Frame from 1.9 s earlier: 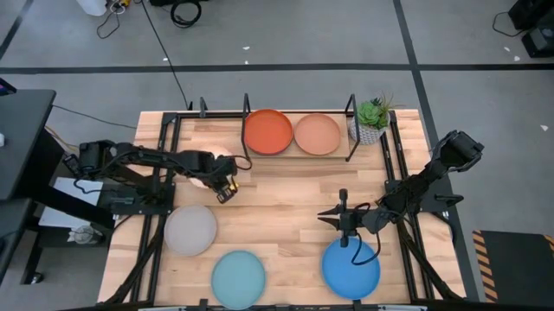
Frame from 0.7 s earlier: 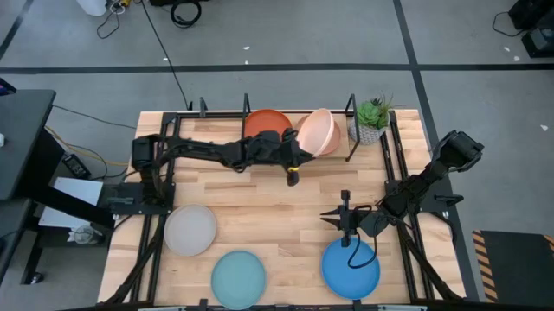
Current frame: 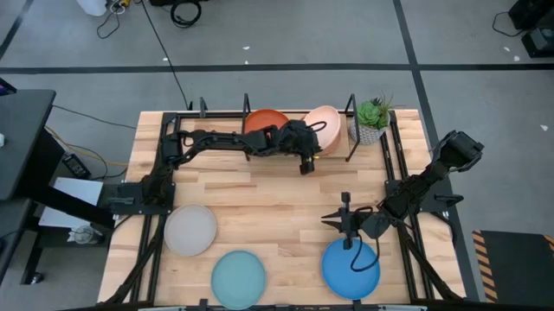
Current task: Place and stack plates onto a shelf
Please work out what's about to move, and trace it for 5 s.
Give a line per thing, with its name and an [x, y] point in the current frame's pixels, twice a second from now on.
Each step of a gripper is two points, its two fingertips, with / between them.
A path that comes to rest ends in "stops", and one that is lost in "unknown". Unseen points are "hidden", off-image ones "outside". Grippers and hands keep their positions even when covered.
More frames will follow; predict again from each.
robot's left gripper: [321, 150]/[322, 151] [318, 150]/[319, 151] [318, 147]/[318, 150] [311, 150]/[311, 154] [308, 147]/[309, 150] [307, 152]/[307, 155] [277, 220]/[278, 222] [234, 239]/[235, 241] [217, 249]/[219, 251] [210, 243]/[213, 246] [206, 236]/[213, 241]
robot's right gripper: [322, 221]/[322, 218] [322, 221]/[322, 218] [322, 221]/[322, 218] [320, 217]/[320, 214] [320, 217]/[320, 214] [320, 217]/[320, 215] [319, 215]/[319, 213] [311, 210]/[310, 207] [304, 204]/[304, 201] [302, 198]/[302, 196] [296, 200]/[296, 197]

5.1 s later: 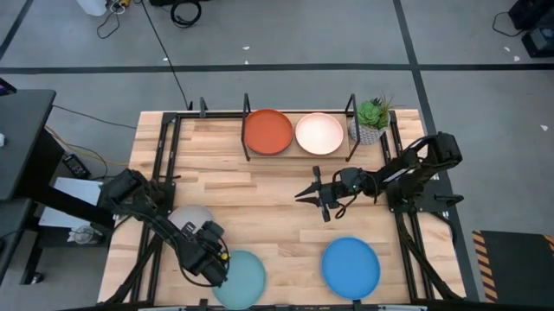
gray plate: [190, 230] [192, 227] [194, 224] [230, 204] [275, 180] [299, 154] [313, 132] [322, 131] [320, 132] [316, 134] [313, 136]
robot's left gripper: [207, 238]/[214, 243] [207, 239]/[212, 243] [210, 240]/[210, 240] [239, 239]/[239, 239] [274, 212]/[274, 212] [293, 174]/[293, 175] [308, 155]/[308, 156] [315, 153]/[315, 153] [314, 154]/[314, 155] [309, 154]/[309, 154] [304, 155]/[304, 156]
robot's right gripper: [296, 200]/[295, 197] [295, 200]/[295, 197] [296, 201]/[295, 198] [296, 202]/[296, 199] [308, 216]/[307, 213] [316, 227]/[315, 224] [322, 235]/[321, 232] stops

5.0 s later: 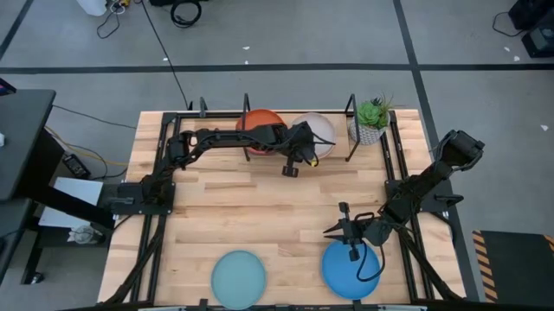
robot's left gripper: [304, 155]/[304, 156] [304, 148]/[303, 154] [275, 135]/[276, 139] [276, 133]/[278, 137] [285, 134]/[286, 138] [276, 133]/[277, 137] [254, 135]/[256, 139] [255, 140]/[256, 145] [260, 146]/[261, 151] [265, 215]/[265, 221] [253, 253]/[253, 260]
robot's right gripper: [324, 236]/[324, 233] [324, 236]/[324, 233] [324, 234]/[324, 231] [324, 233]/[323, 230] [324, 233]/[324, 231] [324, 233]/[324, 231] [324, 234]/[323, 231] [324, 234]/[323, 231] [324, 233]/[324, 231] [320, 229]/[320, 226] [315, 220]/[315, 217]

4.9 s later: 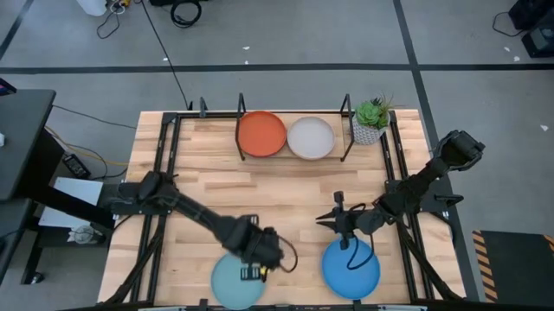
teal plate: [238, 279] [238, 279] [238, 279] [234, 266] [233, 256] [233, 248] [233, 244] stops
robot's left gripper: [256, 246]/[256, 252] [241, 282]/[242, 289] outside [239, 307]/[241, 309] [227, 276]/[228, 279] [232, 263]/[233, 267] [232, 262]/[235, 270] [243, 265]/[246, 273] [241, 262]/[244, 270] [244, 265]/[247, 273] [243, 266]/[244, 268]
robot's right gripper: [317, 222]/[316, 219] [308, 209]/[307, 206] [303, 206]/[302, 203] [304, 211]/[303, 208] [304, 211]/[303, 209] [304, 213]/[304, 210] [305, 214]/[304, 211] stops

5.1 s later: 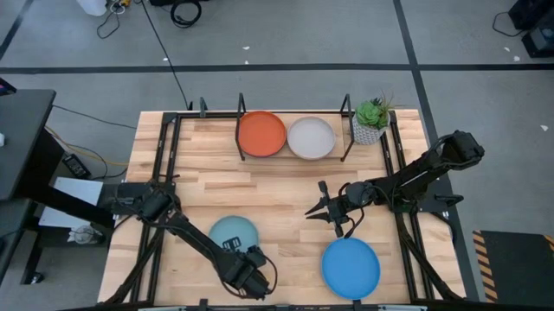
teal plate: [233, 242] [256, 218] [285, 174] [302, 145] [313, 138] stops
robot's left gripper: [243, 266]/[243, 267] [263, 251]/[263, 251] [277, 199]/[277, 199] [292, 166]/[292, 167] [301, 156]/[300, 157] [302, 151]/[300, 154] [297, 150]/[294, 157] [293, 137]/[292, 143] [300, 151]/[299, 157] [296, 205]/[293, 210] [287, 225]/[284, 230]
robot's right gripper: [306, 218]/[305, 215] [307, 220]/[307, 217] [317, 237]/[316, 235] [322, 230]/[321, 227] [318, 220]/[318, 218] [319, 221]/[318, 218] [319, 220]/[318, 218] [319, 221]/[318, 218] [319, 222]/[319, 219] [320, 217]/[320, 214] [321, 228]/[321, 226]

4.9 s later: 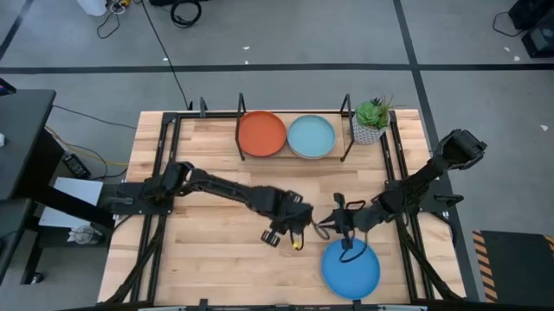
blue plate: [351, 268] [351, 268] [351, 268] [351, 268] [345, 255] [337, 245] [331, 245] [325, 247] [324, 241] [306, 187] [274, 135]
robot's left gripper: [289, 220]/[287, 225] [276, 231]/[275, 233] [270, 233]/[269, 235] [274, 235]/[273, 236] [282, 246]/[280, 248] [298, 242]/[291, 248] [310, 239]/[303, 242] [313, 244]/[308, 246] [309, 242]/[307, 242] [298, 199]/[296, 200] [271, 149]/[271, 151]
robot's right gripper: [319, 225]/[319, 223] [333, 238]/[332, 235] [342, 241]/[342, 233] [347, 243]/[347, 238] [342, 229]/[342, 229] [338, 218]/[338, 218] [328, 219]/[328, 219] [322, 221]/[321, 221] [322, 213]/[321, 209] [332, 180]/[332, 175] [335, 195]/[335, 189]

